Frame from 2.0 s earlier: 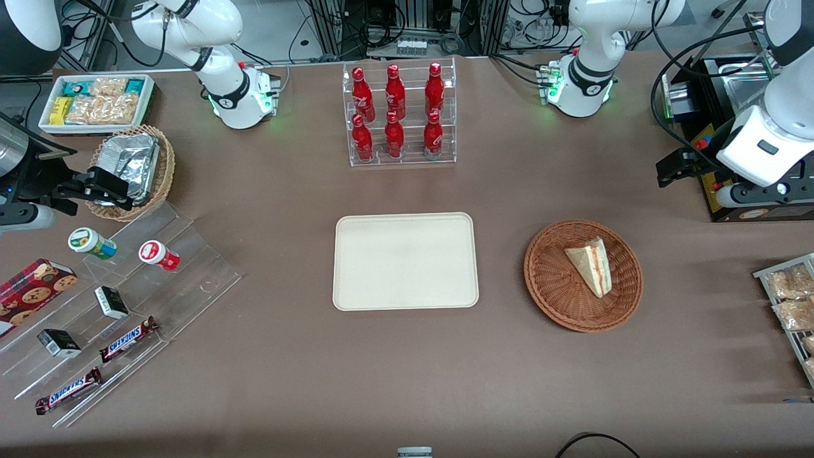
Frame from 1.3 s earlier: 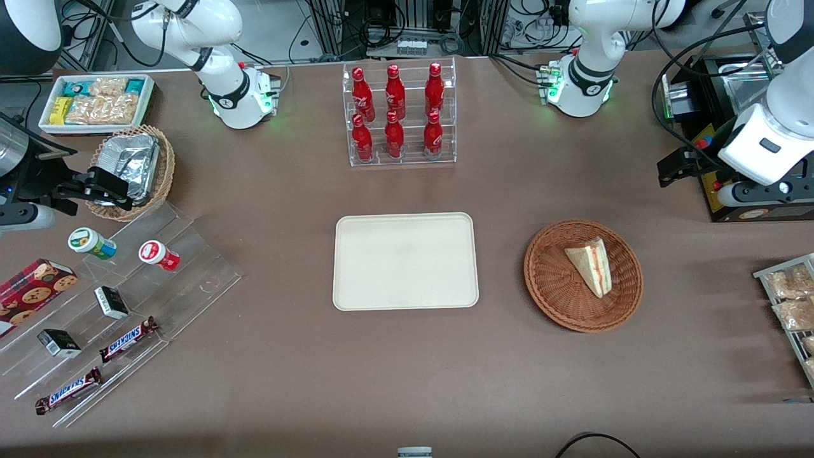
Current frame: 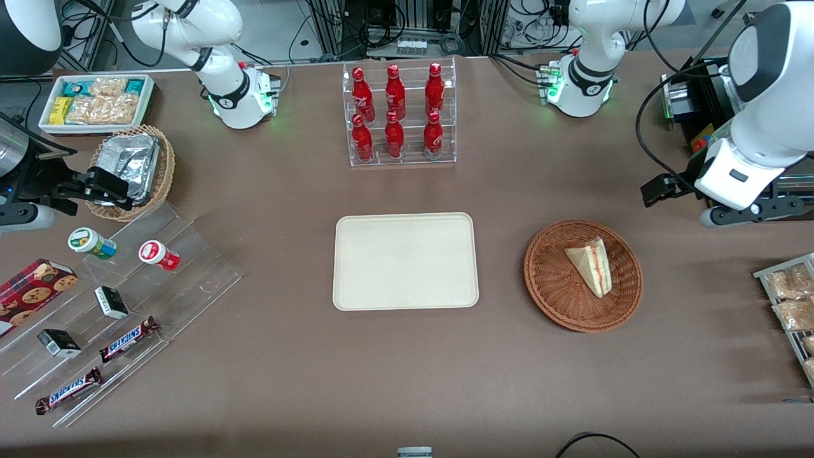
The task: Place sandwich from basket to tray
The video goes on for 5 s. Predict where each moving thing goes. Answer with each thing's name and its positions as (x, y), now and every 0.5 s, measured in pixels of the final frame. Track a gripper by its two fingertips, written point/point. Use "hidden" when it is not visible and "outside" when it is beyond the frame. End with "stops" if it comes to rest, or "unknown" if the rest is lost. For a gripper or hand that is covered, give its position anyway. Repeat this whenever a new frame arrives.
triangular sandwich: (590, 265) (590, 265) (590, 265) (590, 265) (590, 265) (590, 265) (590, 265) (590, 265) (590, 265) (597, 263) (609, 259)
gripper: (648, 202)/(696, 194) (630, 207)/(673, 198) (612, 218)/(652, 206) (608, 226)/(643, 211) (594, 234)/(626, 218) (579, 239)/(612, 225) (582, 245)/(613, 231) (578, 252)/(607, 238) (587, 251)/(602, 244) (593, 250)/(597, 248) (611, 240)/(615, 238)

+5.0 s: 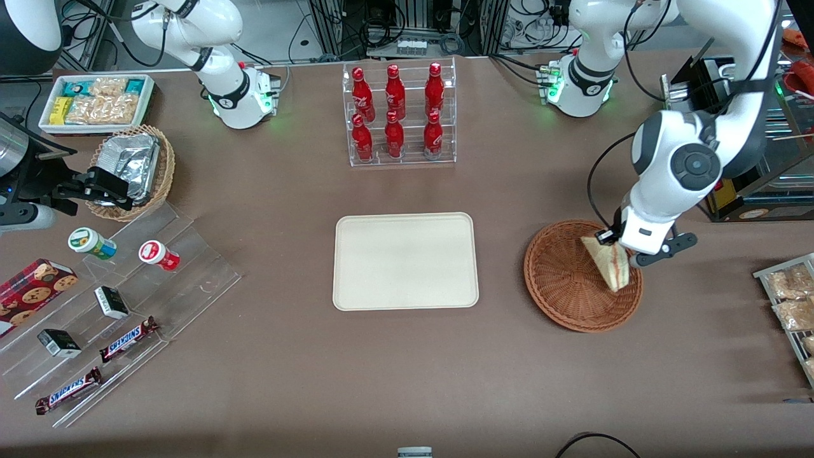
triangular sandwich: (609, 260) (603, 248) (597, 236) (571, 233) (541, 232) (506, 231) (470, 230) (444, 229) (439, 216) (436, 212) (431, 218)
gripper: (609, 241)/(613, 240) (630, 219)/(635, 218) (609, 210)/(614, 209) (560, 201)/(564, 201) (531, 205)/(535, 204) (516, 209)/(521, 208) (462, 203)/(466, 202) (442, 201)/(446, 201) (433, 190)/(437, 189) (435, 182)/(439, 181) (428, 190)/(432, 189)

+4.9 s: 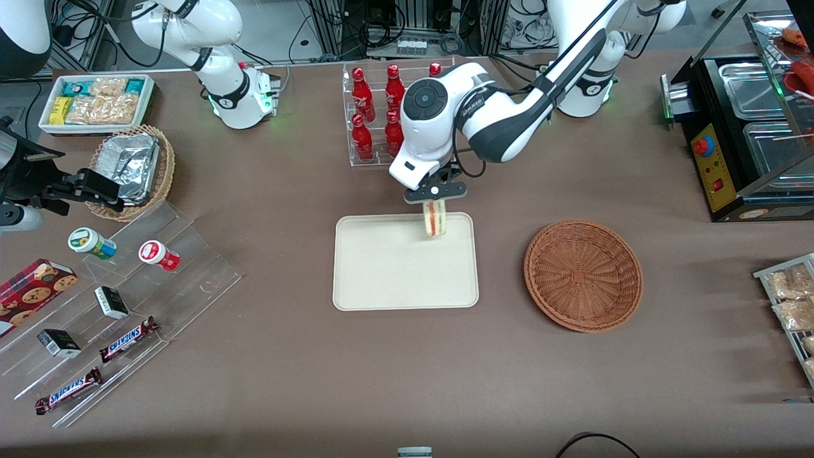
triangular sandwich: (434, 216) (424, 225) (428, 235) (432, 244) (436, 251) (439, 257) (435, 257) (429, 255) stops
gripper: (431, 187)/(435, 186) (422, 196)/(426, 195) (429, 207)/(433, 206) (434, 216)/(438, 216) (437, 225)/(441, 225) (440, 231)/(443, 231) (434, 232)/(437, 232) (424, 231)/(435, 230) (416, 232)/(443, 230) (422, 235)/(456, 225) (427, 229)/(464, 215)

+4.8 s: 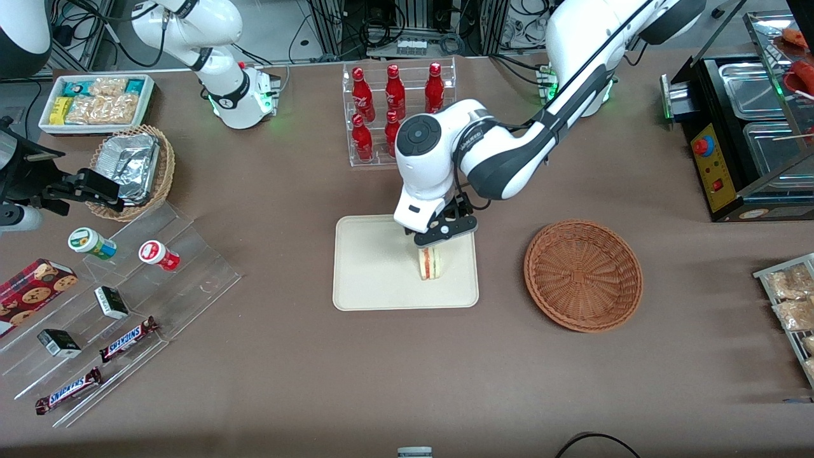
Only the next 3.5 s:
gripper: (423, 234)/(459, 222) (432, 223)/(470, 207) (474, 195)/(519, 185) (551, 159)/(603, 157) (616, 134)/(672, 131) (673, 124)/(731, 119) (688, 127)/(744, 120) (682, 138)/(736, 131)

